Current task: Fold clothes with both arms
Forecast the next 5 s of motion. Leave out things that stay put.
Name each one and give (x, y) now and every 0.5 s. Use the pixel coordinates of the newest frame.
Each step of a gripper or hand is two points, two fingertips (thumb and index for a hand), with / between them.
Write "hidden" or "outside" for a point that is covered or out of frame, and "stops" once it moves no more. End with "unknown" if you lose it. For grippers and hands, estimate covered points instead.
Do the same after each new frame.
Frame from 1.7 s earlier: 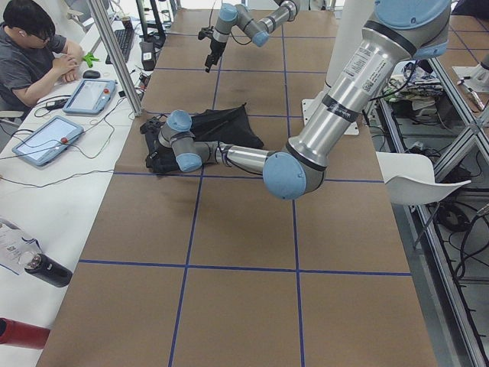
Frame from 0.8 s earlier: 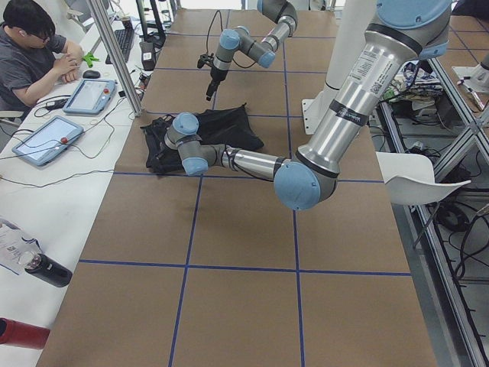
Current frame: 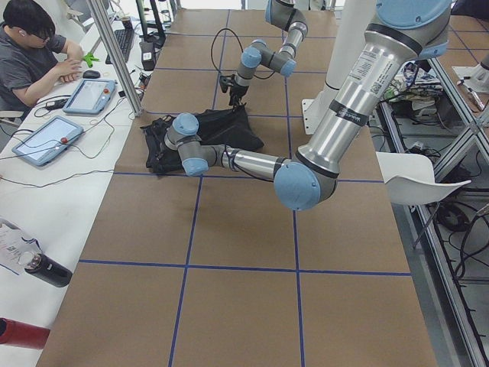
black t-shirt: (205, 137) (205, 137) (205, 136) (206, 135) (207, 134) (207, 134) (207, 134) (208, 133) (209, 133) (213, 131) (223, 124)
robot's right gripper: (233, 113)/(231, 105) (235, 113)/(234, 110) (235, 110)/(235, 110) (238, 99)/(238, 99) (237, 97)/(237, 96) (224, 105)/(225, 97) (214, 113)/(217, 105) (213, 114)/(216, 107) (215, 112)/(215, 111) (224, 105)/(224, 105) (243, 100)/(243, 99)

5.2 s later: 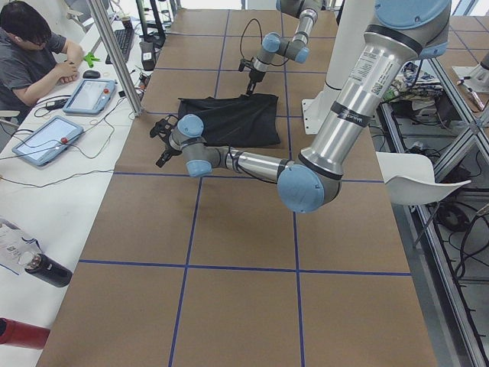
hand on the right: (65, 75)/(67, 82) (65, 75)/(67, 81) (66, 72)/(68, 78) (68, 64)/(70, 69) stops
robot's left gripper: (160, 163)/(173, 149) (165, 156)/(177, 142) (207, 141)/(214, 125) (256, 140)/(258, 122) (276, 141)/(274, 129) (277, 146)/(276, 134) (279, 148)/(277, 136) (279, 145)/(278, 135) (278, 140)/(278, 138) stops
robot's right gripper: (246, 99)/(246, 98) (247, 96)/(248, 92) (249, 91)/(251, 84) (250, 89)/(252, 82) (250, 89)/(252, 82) (250, 89)/(252, 82) (249, 89)/(252, 82) (249, 89)/(252, 82) (250, 89)/(252, 82) (250, 93)/(253, 86) (249, 99)/(253, 93)

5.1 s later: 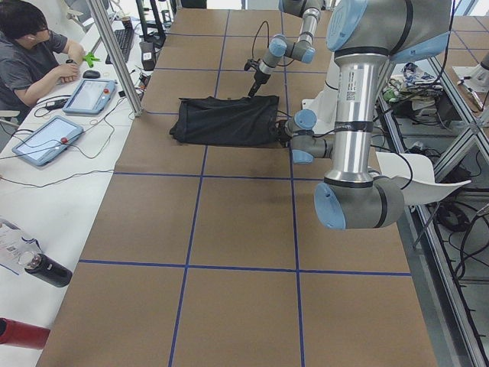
black t-shirt: (227, 122) (227, 122) (227, 122) (231, 119) (241, 114) (242, 112) (236, 112) (230, 112) (225, 111) (220, 110) (217, 110)
hand on the right: (69, 61)/(71, 66) (72, 47)/(72, 46) (75, 33)/(72, 27) (70, 23)/(66, 15) (56, 18)/(51, 10) (50, 18)/(44, 10) (50, 22)/(45, 15) (51, 26)/(47, 20) (52, 30)/(47, 24) (52, 31)/(47, 25) (54, 36)/(48, 33)
robot's left gripper: (278, 138)/(278, 137) (278, 138)/(278, 137) (278, 138)/(278, 137) (278, 137)/(278, 136) (282, 123)/(282, 123) (292, 106)/(292, 105) (275, 95)/(275, 94) (245, 93)/(245, 93) (218, 98)/(218, 97) (202, 106)/(202, 105) (190, 114)/(190, 114)
robot's right gripper: (248, 100)/(253, 94) (249, 102)/(253, 97) (251, 103)/(253, 99) (252, 101)/(253, 101) (262, 93)/(262, 92) (273, 86)/(273, 86) (260, 82)/(260, 82) (247, 81)/(248, 81) (231, 80)/(231, 80) (216, 85)/(217, 85) (210, 86)/(210, 86)

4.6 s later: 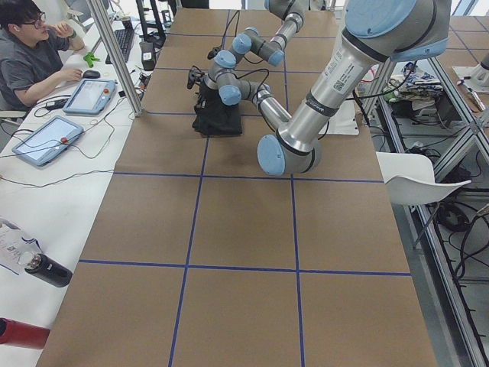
black t-shirt: (219, 110) (216, 110) (214, 111) (212, 111) stops
hand on the left: (77, 70)/(83, 73) (77, 69)/(83, 73) (77, 68)/(83, 72) (77, 67)/(84, 70) (82, 63)/(89, 66) (87, 59)/(94, 62) stops
hand on the right: (53, 31)/(47, 26) (55, 38)/(49, 36) (57, 44)/(52, 46) (57, 47)/(53, 51) (53, 34)/(48, 32) (48, 21)/(43, 14) (48, 24)/(43, 17) (47, 28)/(43, 22) (48, 31)/(45, 24) stops
robot's left gripper: (197, 108)/(198, 108) (189, 116)/(189, 116) (186, 119)/(190, 110) (180, 130)/(189, 117) (180, 133)/(189, 120) (180, 133)/(189, 120) (180, 133)/(189, 120) (180, 133)/(189, 120) (182, 133)/(191, 119) (188, 133)/(199, 120) (185, 149)/(199, 136)
robot's right gripper: (214, 86)/(214, 86) (209, 86)/(210, 86) (200, 85)/(206, 79) (200, 84)/(209, 76) (216, 97)/(220, 93) (225, 103)/(225, 103) (220, 101)/(220, 101) (196, 92)/(196, 92) (183, 87)/(183, 87) (192, 74)/(195, 70) (217, 41)/(217, 32)

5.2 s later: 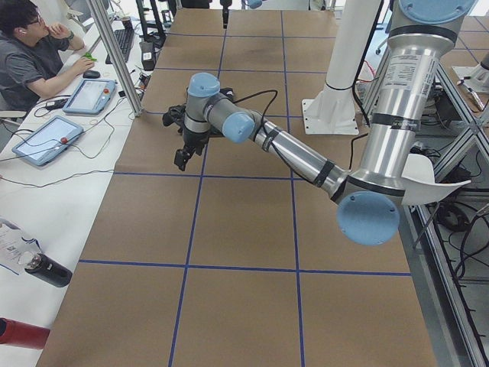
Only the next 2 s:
green-handled reacher stick: (100, 37) (97, 36) (95, 34) (78, 31) (45, 28)
hand on the left: (87, 58)/(96, 61) (85, 52)/(92, 57) (82, 47)/(89, 53) (71, 43)/(78, 51) (49, 42)/(60, 51)
hand on the right: (51, 33)/(47, 28) (47, 27)/(42, 22) (43, 21)/(38, 16) (40, 17)/(35, 12) (40, 15)/(35, 9)
robot's left gripper: (182, 169)/(198, 155) (190, 218)/(205, 200) (200, 246)/(213, 224) (218, 265)/(228, 239) (222, 273)/(231, 245)
robot's right gripper: (226, 28)/(226, 20) (251, 9)/(250, 2) (257, 6)/outside stops

